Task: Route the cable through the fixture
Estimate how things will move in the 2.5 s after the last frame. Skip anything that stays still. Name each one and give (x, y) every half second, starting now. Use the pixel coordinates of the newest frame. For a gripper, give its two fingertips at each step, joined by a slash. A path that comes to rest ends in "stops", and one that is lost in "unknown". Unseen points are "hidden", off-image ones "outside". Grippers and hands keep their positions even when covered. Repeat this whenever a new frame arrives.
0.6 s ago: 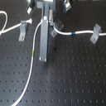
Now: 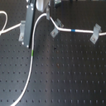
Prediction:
white cable with colored bands: (37, 21) (37, 19) (36, 21) (37, 21) (39, 22) (40, 23)
robot gripper: (48, 20)/(50, 19) (47, 18)/(48, 17) (46, 18)/(48, 16) (49, 18)/(50, 17) (51, 18)/(53, 17) (53, 18)/(54, 17)

